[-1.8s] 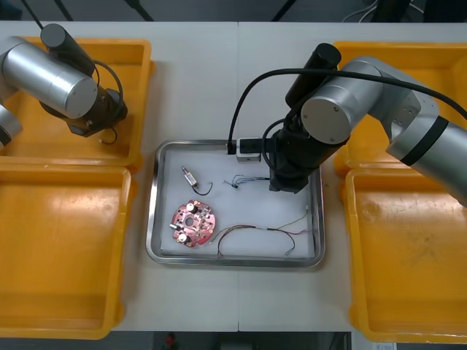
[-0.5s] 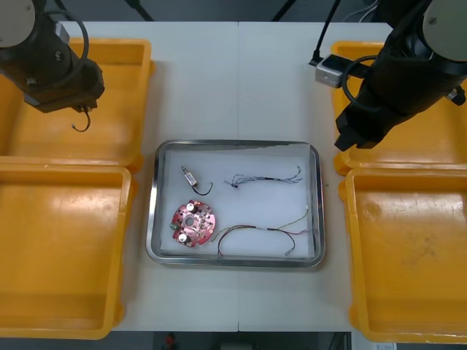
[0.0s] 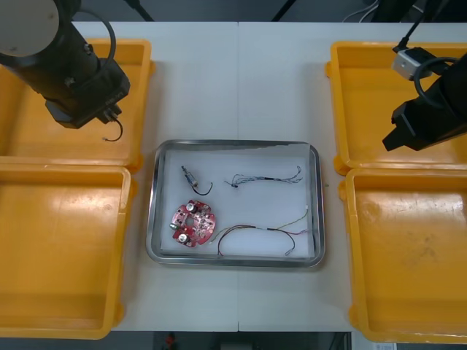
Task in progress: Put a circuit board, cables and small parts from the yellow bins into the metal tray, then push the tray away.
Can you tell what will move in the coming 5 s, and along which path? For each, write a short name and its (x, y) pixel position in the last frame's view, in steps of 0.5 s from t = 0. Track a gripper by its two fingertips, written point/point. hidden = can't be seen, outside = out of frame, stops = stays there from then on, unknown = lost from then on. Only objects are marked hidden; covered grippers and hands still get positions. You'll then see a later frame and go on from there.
small metal plug with black wire: (112, 122) (170, 144) (203, 176) hidden hidden (214, 182) stops
left gripper: (105, 122)/(117, 117) (161, 142)/(169, 136) (196, 174)/(204, 168) (206, 179)/(215, 174) (205, 180)/(216, 174) (204, 181)/(218, 174) (198, 179)/(220, 168) (155, 144)/(179, 130) (96, 138)/(127, 128) (43, 147)/(79, 140) (16, 169)/(50, 165)
right gripper: (385, 148)/(395, 120) (428, 168)/(440, 139) (436, 187)/(447, 158) (441, 182)/(453, 154) (439, 180)/(451, 153) (438, 179)/(449, 153) (438, 179)/(449, 153) (438, 179)/(449, 153) (438, 179)/(449, 153) (438, 179)/(449, 153) (437, 183)/(447, 157)

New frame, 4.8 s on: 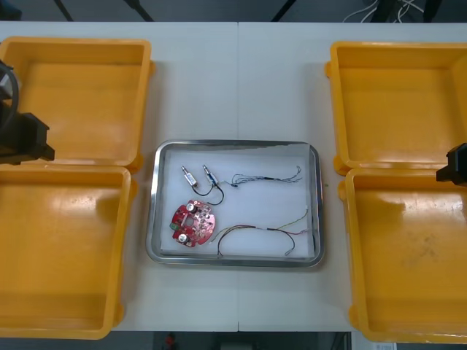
left gripper: (18, 164)/(53, 160) (13, 177)/(46, 172) (8, 189)/(40, 184) (3, 202)/(34, 196) stops
right gripper: (438, 179)/(449, 153) (435, 190)/(445, 163) (432, 200)/(441, 173) (430, 210)/(437, 183) (392, 220)/(399, 193) (354, 230)/(361, 204) (317, 240)/(323, 214) (272, 254)/(274, 229) (236, 268)/(237, 245) (236, 277)/(237, 254) (238, 272)/(238, 252)

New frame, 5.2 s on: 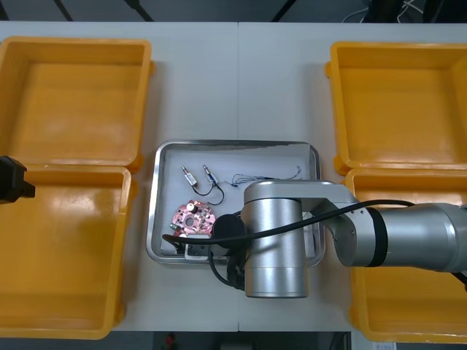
small metal plug with black wire: (214, 182) (214, 182) (216, 173) (219, 142) (221, 112) (224, 81) (219, 64) (222, 49) stops
small metal plug with black wire: (193, 181) (193, 181) (196, 171) (199, 140) (203, 109) (207, 78) (201, 62) (204, 47) stops
metal tray with white liner: (236, 203) (236, 203) (236, 193) (238, 161) (240, 129) (242, 96) (236, 78) (239, 62) stops
round red circuit board: (193, 223) (193, 223) (194, 212) (197, 179) (200, 146) (204, 112) (199, 95) (201, 77) stops
blue and black cable bundle: (263, 178) (263, 178) (265, 169) (266, 139) (267, 109) (269, 79) (263, 63) (266, 48) (265, 47) (265, 47) hidden
red, black and yellow cable bundle: hidden hidden hidden hidden hidden hidden (257, 106) (259, 89) (258, 87) hidden hidden
right gripper: (238, 271)/(239, 252) (239, 270)/(239, 258) (240, 257)/(241, 249) (240, 221)/(241, 214) (241, 185)/(241, 178) (241, 149)/(242, 142) (236, 126)/(236, 120) (239, 109)/(239, 103) (239, 110)/(240, 98) (233, 116)/(237, 93) (244, 126)/(248, 101)

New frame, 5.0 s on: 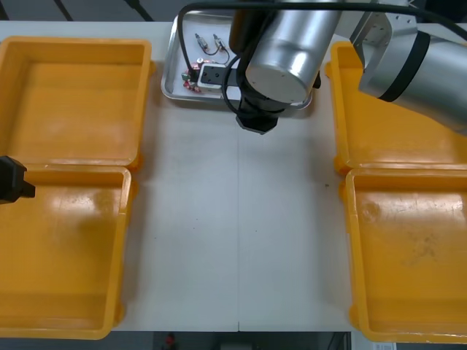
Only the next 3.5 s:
right gripper: (244, 126)/(248, 101) (307, 126)/(311, 100) (369, 126)/(374, 99) (401, 146)/(408, 117) (425, 170)/(434, 141) (445, 190)/(455, 161) (447, 194)/(456, 166) (449, 198)/(458, 170)

